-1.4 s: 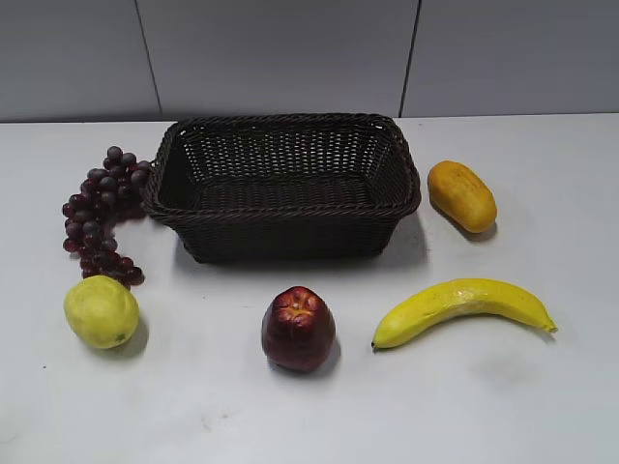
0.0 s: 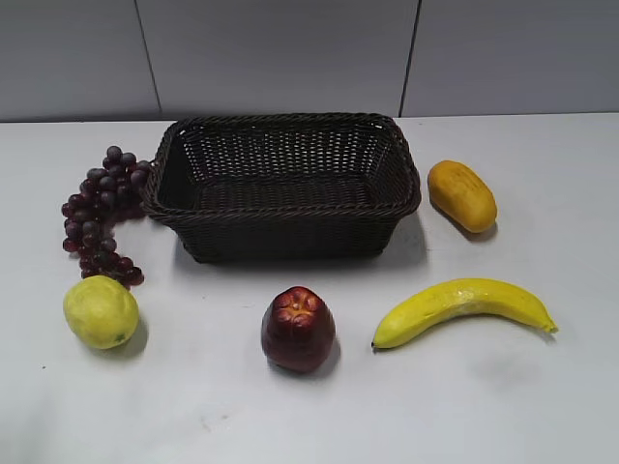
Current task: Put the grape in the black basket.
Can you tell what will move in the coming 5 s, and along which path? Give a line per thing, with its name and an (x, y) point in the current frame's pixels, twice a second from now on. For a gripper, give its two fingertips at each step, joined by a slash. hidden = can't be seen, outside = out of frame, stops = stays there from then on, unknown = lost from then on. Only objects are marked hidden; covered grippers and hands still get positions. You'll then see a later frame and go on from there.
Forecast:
bunch of purple grapes: (104, 211) (104, 211) (104, 211) (104, 211) (103, 211) (97, 190) (97, 136) (170, 107) (241, 106) (241, 168) (238, 179)
robot's left gripper: outside outside (34, 161)/(86, 174) (74, 187)/(117, 204) (92, 197)/(125, 210) (104, 199)/(118, 204) (53, 66)/(70, 72) outside (231, 76)/(245, 82) (238, 156)/(265, 169) (167, 71)/(218, 90)

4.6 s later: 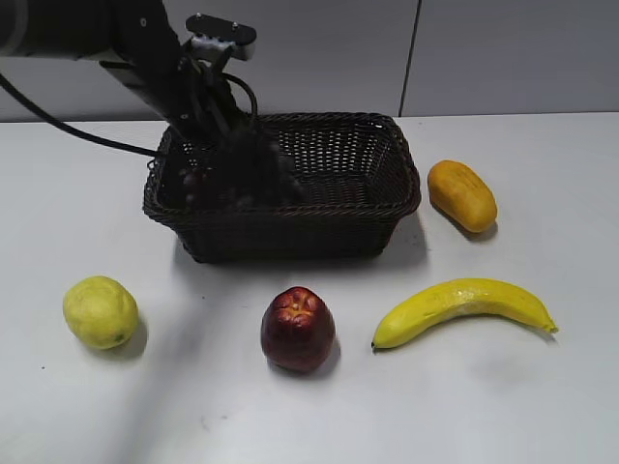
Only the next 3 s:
robot's left gripper: (233, 150)/(269, 166) (144, 61)/(197, 79) outside outside outside stops

